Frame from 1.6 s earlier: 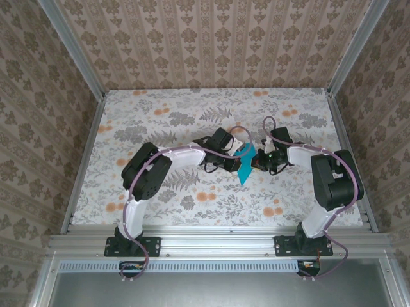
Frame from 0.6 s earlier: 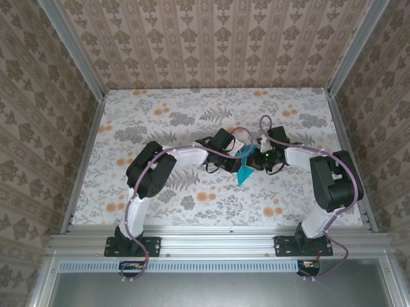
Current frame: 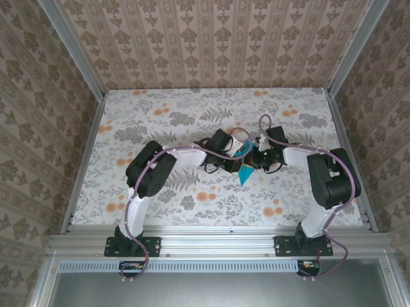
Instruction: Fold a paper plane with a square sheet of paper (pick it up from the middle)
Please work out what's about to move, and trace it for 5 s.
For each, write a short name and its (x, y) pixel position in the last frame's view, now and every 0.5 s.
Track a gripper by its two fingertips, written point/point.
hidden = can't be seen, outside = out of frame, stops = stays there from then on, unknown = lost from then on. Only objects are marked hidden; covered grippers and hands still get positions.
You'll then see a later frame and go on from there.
robot's left gripper: (239, 168)/(239, 168) (239, 168)/(239, 168) (238, 168)/(238, 168) (235, 167)/(235, 167) (236, 167)/(236, 167) (236, 167)/(236, 167) (236, 167)/(236, 167) (236, 167)/(236, 167) (235, 166)/(236, 166) (229, 154)/(233, 154) (230, 148)/(235, 148)

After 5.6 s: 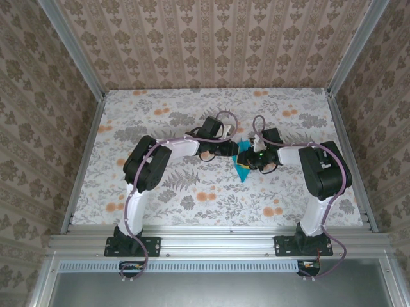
robot's left gripper: (234, 152)/(238, 152) (234, 155)/(234, 155) (233, 156)/(233, 156) (234, 156)/(234, 156) (233, 156)/(234, 156) (233, 156)/(234, 156) (233, 156)/(233, 156) (233, 156)/(234, 156) (233, 149)/(237, 149) (228, 136)/(234, 137) (239, 152)/(242, 152)
robot's right gripper: (235, 162)/(238, 164) (236, 163)/(238, 165) (236, 161)/(240, 164) (238, 172)/(240, 173) (237, 174)/(238, 175) (237, 177)/(238, 178) (238, 179)/(239, 180) stops

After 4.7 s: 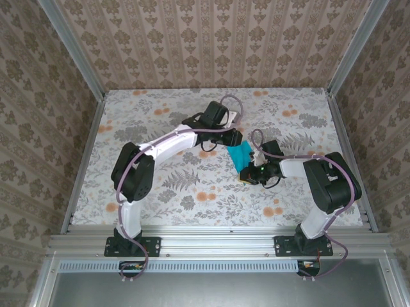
robot's left gripper: (235, 139)/(240, 140) (239, 158)/(241, 158) (238, 161)/(240, 161) (237, 161)/(238, 161) (236, 161)/(237, 161) (236, 161)/(237, 161) (236, 161)/(237, 162) (237, 162)/(237, 162) (237, 162)/(237, 162) (237, 161)/(238, 162) (235, 152)/(238, 153)
robot's right gripper: (238, 180)/(239, 180) (238, 180)/(238, 181) (238, 180)/(238, 181) (238, 180)/(239, 181) (239, 183)/(240, 184) (239, 179)/(240, 180) (236, 175)/(237, 176) (240, 184)/(241, 185) (239, 173)/(240, 174) stops

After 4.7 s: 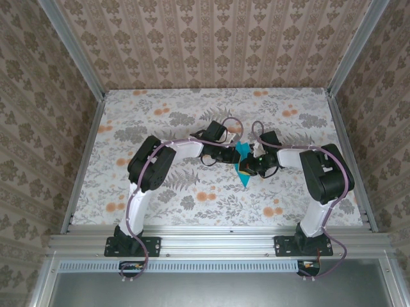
blue folded paper: (244, 162) (240, 164) (237, 166) (235, 167) (238, 166) (242, 165) (245, 166) stops
robot's left gripper: (237, 161)/(239, 161) (232, 153)/(234, 153) (233, 189)/(234, 189) (237, 189)/(238, 190) (240, 187)/(241, 187) (240, 188)/(240, 188) (239, 189)/(239, 189) (237, 190)/(238, 190) (237, 190)/(237, 190) stops
robot's right gripper: (238, 171)/(239, 171) (235, 172)/(236, 173) (229, 176)/(230, 177) (228, 177)/(229, 178) (231, 174)/(232, 175) (237, 169)/(238, 170) (236, 163)/(237, 165) (238, 164)/(239, 165) (245, 157)/(246, 158) (251, 149)/(252, 151) (256, 141)/(257, 143)

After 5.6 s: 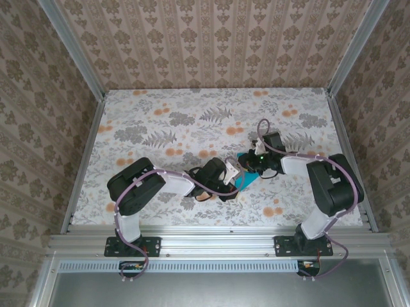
blue folded paper: (247, 168) (247, 169) (248, 169) (248, 169) (247, 170) (247, 171) (245, 170) (240, 163) (239, 156) (238, 148) (237, 141)
robot's left gripper: (237, 194)/(237, 194) (237, 195)/(237, 195) (237, 195)/(237, 195) (237, 196)/(238, 197) (237, 196)/(238, 197) (237, 196)/(238, 198) (234, 192)/(238, 195) (217, 169)/(227, 171) (216, 173)/(225, 170) (226, 166)/(230, 162) (230, 161)/(231, 160)
robot's right gripper: (236, 164)/(237, 165) (239, 159)/(241, 161) (250, 146)/(252, 148) (253, 149)/(258, 154) (245, 165)/(251, 169) (239, 168)/(244, 171) (239, 169)/(240, 170) (236, 157)/(236, 158) (233, 141)/(233, 141) (233, 137)/(233, 137) (233, 137)/(233, 137)

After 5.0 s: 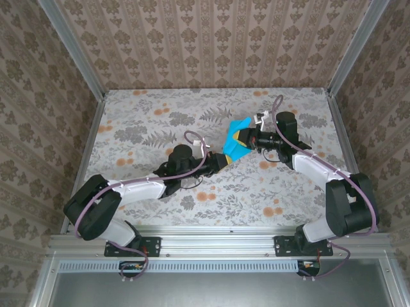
blue folded paper: (237, 141) (234, 144) (215, 129) (208, 147) (219, 167) (225, 174) stops
robot's left gripper: (230, 161)/(231, 160) (227, 162)/(227, 162) (202, 152)/(202, 152) (194, 163)/(194, 163) (209, 180)/(210, 184) (216, 187)/(220, 195) (221, 180)/(231, 194) (196, 172)/(210, 177) (196, 174)/(208, 174) (199, 175)/(210, 175) (204, 178)/(215, 177)
robot's right gripper: (233, 137)/(233, 137) (237, 138)/(241, 143) (255, 140)/(262, 146) (257, 144)/(264, 151) (256, 145)/(262, 152) (255, 148)/(261, 155) (246, 155)/(252, 160) (231, 178)/(235, 180) (223, 187)/(226, 187) (226, 187)/(229, 188) (227, 187)/(228, 187)

